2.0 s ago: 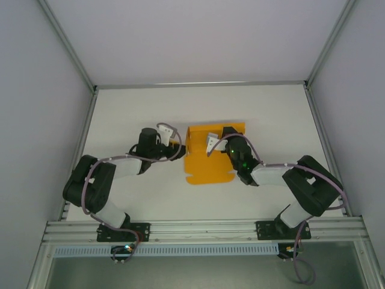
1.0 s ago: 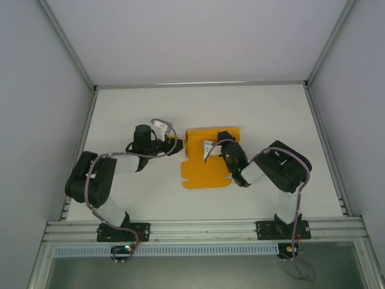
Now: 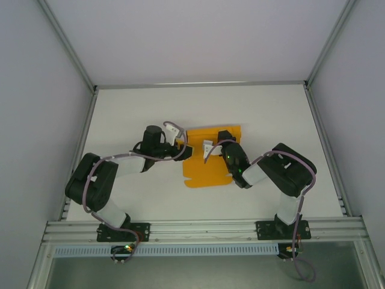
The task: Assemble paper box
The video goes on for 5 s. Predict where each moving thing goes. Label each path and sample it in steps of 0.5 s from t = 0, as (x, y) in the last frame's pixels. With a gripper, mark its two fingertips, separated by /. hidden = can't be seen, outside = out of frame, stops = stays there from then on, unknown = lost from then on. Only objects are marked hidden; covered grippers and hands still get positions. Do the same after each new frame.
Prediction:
robot's left gripper: (188, 143)/(195, 148) (189, 145)/(189, 145) (189, 151)/(189, 151) (179, 146)/(192, 154) (135, 139)/(156, 135) (171, 146)/(181, 149) (184, 152)/(191, 156) (186, 149)/(196, 153) (189, 142)/(196, 146) (190, 142)/(199, 146) (180, 142)/(197, 151)
robot's right gripper: (221, 130)/(221, 130) (222, 130)/(222, 130) (223, 138)/(223, 138) stops

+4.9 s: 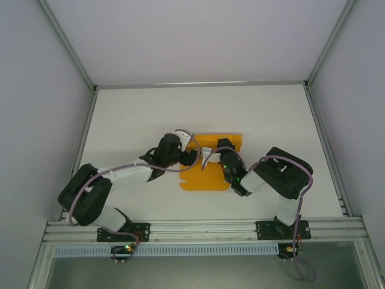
orange paper box: (209, 161) (207, 161) (208, 161) (208, 161) (209, 161) (208, 161) (205, 151) (204, 149) stops
robot's left gripper: (185, 142)/(199, 149) (150, 137)/(169, 138) (173, 148)/(184, 152) (186, 147)/(195, 151) (189, 146)/(198, 150) (169, 140)/(187, 147) (148, 146)/(163, 144) (157, 139)/(169, 138) (163, 146)/(173, 145) (191, 158)/(191, 158) (190, 155)/(190, 155)
robot's right gripper: (222, 138)/(222, 138) (222, 138)/(222, 138) (222, 138)/(222, 138) (222, 138)/(222, 138) (223, 138)/(223, 138) (223, 137)/(223, 137) (220, 130)/(220, 130) (218, 132)/(218, 132) (218, 130)/(218, 130) (217, 125)/(217, 125) (216, 132)/(216, 132)

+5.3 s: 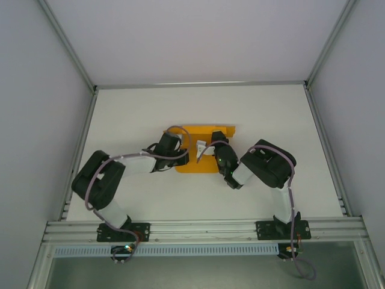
orange paper box: (201, 148) (201, 148) (202, 148) (203, 147) (204, 146) (205, 144) (207, 142) (209, 140) (208, 138) (203, 138) (202, 140)
robot's left gripper: (189, 156)/(189, 156) (133, 133)/(144, 129) (159, 133)/(167, 132) (179, 138)/(184, 140) (181, 137)/(188, 140) (186, 131)/(192, 135) (190, 127)/(197, 131) (195, 124)/(196, 125) (193, 122)/(194, 122) (186, 122)/(186, 122) (178, 126)/(185, 127)
robot's right gripper: (216, 131)/(216, 131) (216, 130)/(216, 130) (217, 129)/(217, 129) (217, 129)/(217, 129) (217, 129)/(217, 129) (219, 129)/(219, 129) (221, 127)/(221, 127) (223, 127)/(223, 127) (223, 125)/(223, 125) (219, 124)/(219, 124) (216, 125)/(216, 125)

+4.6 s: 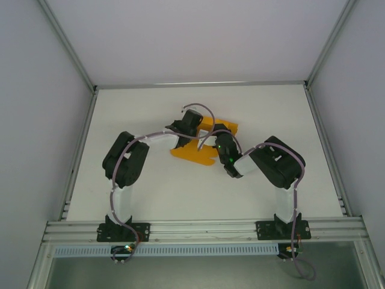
orange paper box: (202, 138) (202, 140) (203, 140) (200, 140) (199, 141) (198, 142) (198, 143) (200, 141) (200, 144) (200, 154) (201, 153)
robot's left gripper: (185, 122)/(186, 122) (177, 125)/(185, 126) (187, 120)/(190, 121) (184, 120)/(185, 120) (179, 122)/(181, 122) (172, 124)/(181, 124) (172, 124)/(182, 125) (182, 125)/(187, 126) (183, 131)/(184, 132) (181, 144)/(185, 145) (185, 141)/(188, 143)
robot's right gripper: (218, 124)/(218, 124) (216, 125)/(216, 125) (218, 125)/(218, 125) (218, 125)/(218, 125) (215, 124)/(215, 124) (213, 126)/(213, 126) (213, 126)/(213, 126) (217, 125)/(217, 125) (216, 128)/(216, 128) (215, 137)/(215, 137) (217, 140)/(217, 140)

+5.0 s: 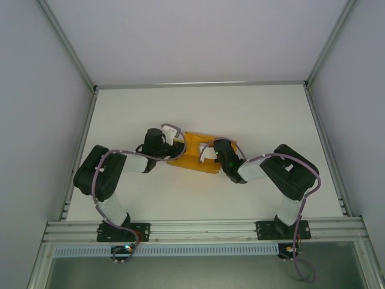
orange paper box: (201, 153) (201, 157) (201, 160) (203, 162) (204, 163) (204, 163) (205, 164) (204, 165) stops
robot's left gripper: (185, 141)/(188, 143) (188, 140)/(188, 140) (187, 140)/(187, 140) (187, 142)/(187, 142) (188, 141)/(188, 141) (186, 140)/(191, 143) (190, 141)/(196, 145) (191, 144)/(198, 149) (188, 143)/(198, 151) (183, 143)/(195, 155) (149, 135)/(167, 137)
robot's right gripper: (217, 140)/(217, 140) (219, 138)/(219, 135) (218, 139)/(229, 118) (216, 145)/(221, 131) (213, 139)/(214, 137) (210, 139)/(210, 139) (212, 138)/(212, 138) (209, 139)/(209, 139) stops

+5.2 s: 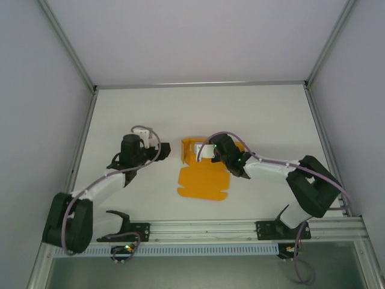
orange paper box: (206, 167) (205, 163) (204, 159) (203, 155) (201, 155) (202, 154) (202, 154) (202, 154) (203, 154) (204, 152) (205, 151)
robot's left gripper: (152, 142)/(168, 142) (178, 140)/(187, 143) (185, 143)/(192, 146) (172, 138)/(183, 142) (171, 135)/(178, 138) (174, 137)/(184, 142) (153, 129)/(169, 128) (176, 140)/(183, 143) (182, 140)/(188, 143) (184, 136)/(193, 141) (189, 136)/(193, 138)
robot's right gripper: (211, 140)/(211, 140) (209, 135)/(209, 135) (209, 135)/(209, 135) (206, 131)/(206, 131) (203, 133)/(203, 133) (203, 132)/(203, 132) (203, 133)/(203, 133) (204, 133)/(204, 133) (204, 133)/(204, 133) stops

